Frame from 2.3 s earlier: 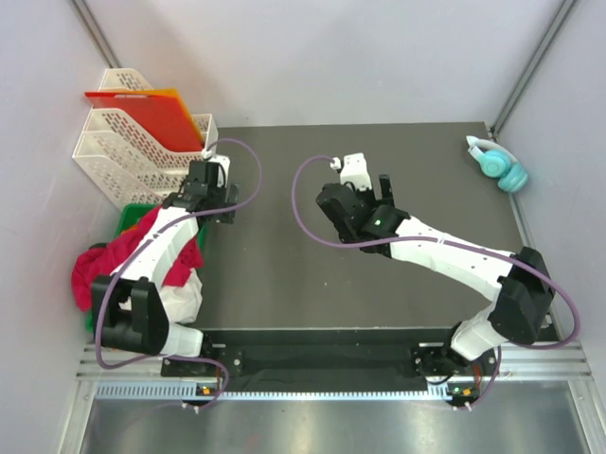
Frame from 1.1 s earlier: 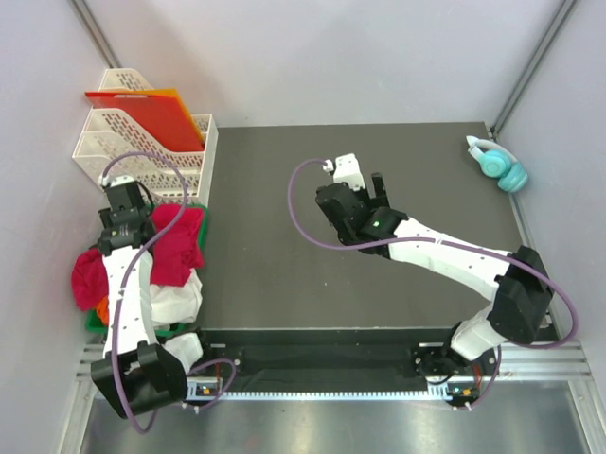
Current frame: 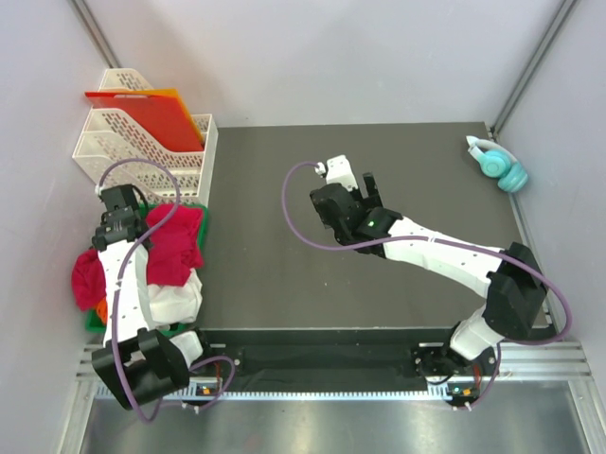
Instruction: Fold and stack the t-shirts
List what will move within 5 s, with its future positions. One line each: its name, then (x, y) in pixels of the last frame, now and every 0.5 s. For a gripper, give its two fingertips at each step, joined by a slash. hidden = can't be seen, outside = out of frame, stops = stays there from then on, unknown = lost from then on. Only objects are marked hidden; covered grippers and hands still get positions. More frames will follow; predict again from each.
red t-shirt: (138, 257) (147, 232) (224, 203) (299, 203) (303, 215) stops
robot's left gripper: (130, 253)/(130, 253) (129, 166)/(129, 166) (267, 111)/(267, 111) (330, 115)/(330, 115) (289, 162)/(310, 175) (240, 166)/(265, 172) (220, 189)/(245, 193) (220, 200)/(244, 204) stops
robot's right gripper: (335, 206)/(369, 196) (331, 203)/(365, 193) (346, 187)/(383, 181) (372, 192)/(411, 191) (373, 197)/(411, 194) (364, 188)/(400, 184) (358, 168)/(381, 167) (350, 181)/(371, 181) (349, 190)/(367, 193) (349, 191)/(366, 194) (314, 184)/(335, 178)

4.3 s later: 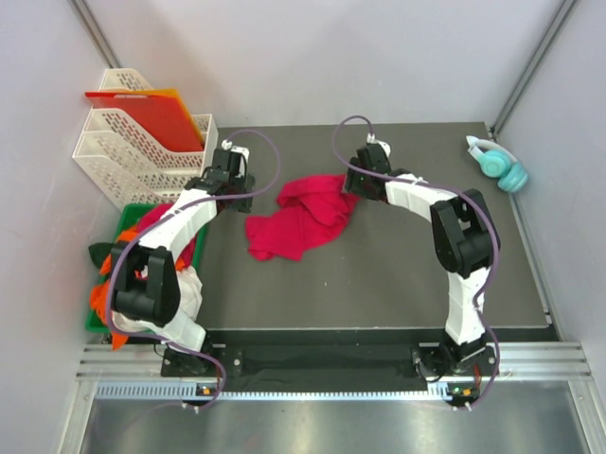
red t-shirt: (301, 217) (301, 217) (300, 217) (300, 218) (301, 218) (304, 214) (311, 207) (314, 210) (316, 214) stops
robot's left gripper: (220, 201)/(244, 205) (220, 203)/(244, 207) (220, 207)/(244, 211) (221, 208)/(244, 212) (221, 209)/(244, 213) (221, 209)/(244, 214) (234, 203)/(256, 205) (265, 214)/(284, 217) (281, 226)/(299, 233) (293, 240)/(306, 247) (297, 242)/(297, 242)
robot's right gripper: (347, 189)/(363, 193) (319, 185)/(340, 181) (321, 183)/(341, 178) (333, 189)/(352, 183) (341, 191)/(352, 188) (349, 186)/(349, 186) (382, 135)/(382, 135) (404, 163)/(404, 163) (405, 171)/(405, 171) (404, 176)/(404, 176) (402, 177)/(402, 177)

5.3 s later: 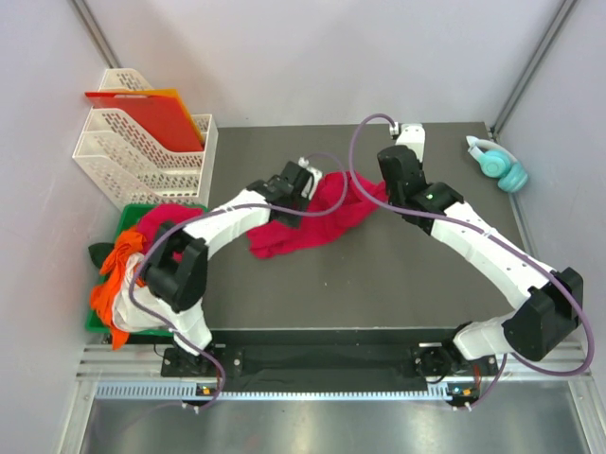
red t-shirt: (316, 214) (307, 184) (311, 159) (319, 157) (320, 176) (323, 108) (318, 172) (326, 194) (331, 198) stops
robot's left gripper: (292, 221)/(292, 221) (217, 140)/(217, 140) (156, 76)/(156, 76) (165, 94)/(165, 94) (196, 116)/(196, 116) (197, 68)/(197, 68) (224, 186)/(224, 186) (224, 219)/(224, 219) (226, 210)/(232, 211) (231, 186)/(237, 187) (229, 191)/(235, 192)
robot's right gripper: (402, 177)/(402, 177) (424, 145)/(424, 145) (477, 80)/(477, 80) (503, 92)/(503, 92) (451, 96)/(451, 96) (459, 33)/(459, 33) (414, 174)/(414, 174) (411, 209)/(411, 209) (394, 187)/(412, 189) (390, 149)/(408, 151) (373, 141)/(384, 142)

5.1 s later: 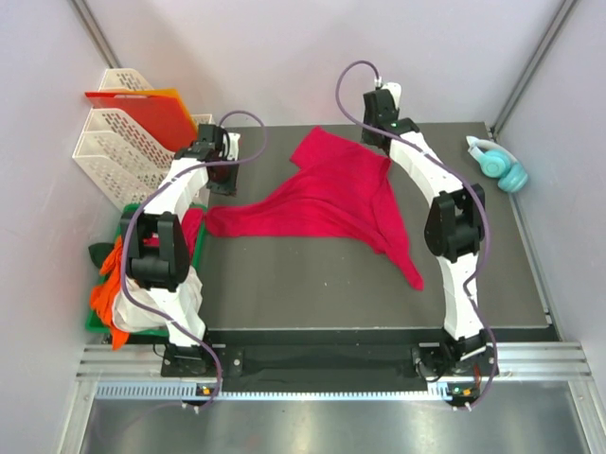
red t-shirt: (331, 200) (331, 200) (331, 200) (331, 200) (331, 200) (336, 200) (347, 199) (364, 199) stops
robot's left gripper: (229, 193)/(234, 194) (231, 199)/(236, 199) (240, 207)/(245, 208) (242, 211)/(247, 212) (241, 216)/(246, 216) (242, 216)/(247, 216) (241, 215)/(245, 216) (240, 214)/(244, 215) (247, 224)/(250, 225) (261, 233)/(268, 235) (261, 230)/(268, 233)
robot's right gripper: (371, 137)/(382, 138) (380, 188)/(390, 188) (391, 212)/(401, 211) (377, 218)/(387, 217) (379, 224)/(381, 223) (401, 214)/(401, 214) (448, 195)/(448, 195) (442, 173)/(467, 181) (380, 213)/(404, 214) (358, 228)/(381, 226) (357, 229)/(380, 227)

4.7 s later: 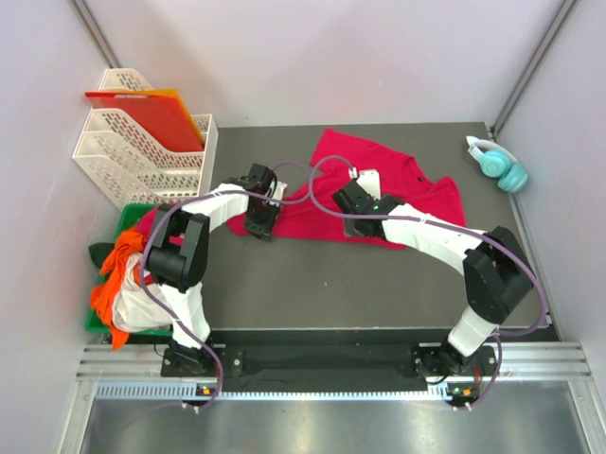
red t-shirt: (364, 199) (364, 198) (368, 195) (372, 191) (372, 189) (372, 189) (372, 189) (372, 189) (372, 189) (372, 190) (366, 203)
robot's left gripper: (260, 236)/(269, 239) (260, 228)/(268, 231) (264, 221)/(264, 221) (265, 169)/(265, 169) (260, 158)/(280, 164) (237, 167)/(262, 173) (232, 191)/(256, 196) stops
robot's right gripper: (357, 228)/(380, 227) (358, 229)/(382, 228) (359, 230)/(382, 228) (360, 232)/(383, 230) (363, 232)/(387, 229) (338, 227)/(358, 217) (344, 222)/(362, 212) (343, 221)/(360, 213) (341, 226)/(347, 224) (340, 228)/(345, 226) (342, 243)/(342, 243)

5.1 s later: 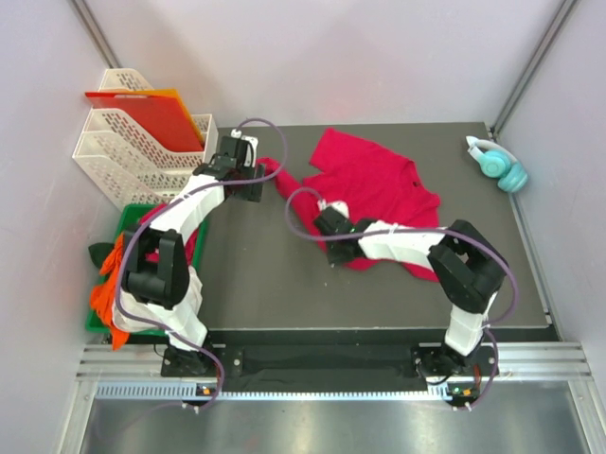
red t-shirt: (365, 205) (351, 251) stops
robot's left gripper: (232, 192)/(256, 196) (232, 191)/(256, 195) (230, 192)/(255, 196) (228, 195)/(253, 199) (229, 200)/(253, 204) (234, 205)/(256, 209) (235, 208)/(257, 212) stops
robot's right gripper: (336, 262)/(336, 262) (328, 322)/(328, 322) (322, 158)/(339, 158) (325, 175)/(339, 172) (324, 164)/(337, 162) (314, 171)/(327, 170) (320, 171)/(328, 172) (319, 172)/(331, 172) (344, 184)/(354, 183) (357, 196)/(371, 195) (352, 180)/(367, 180)

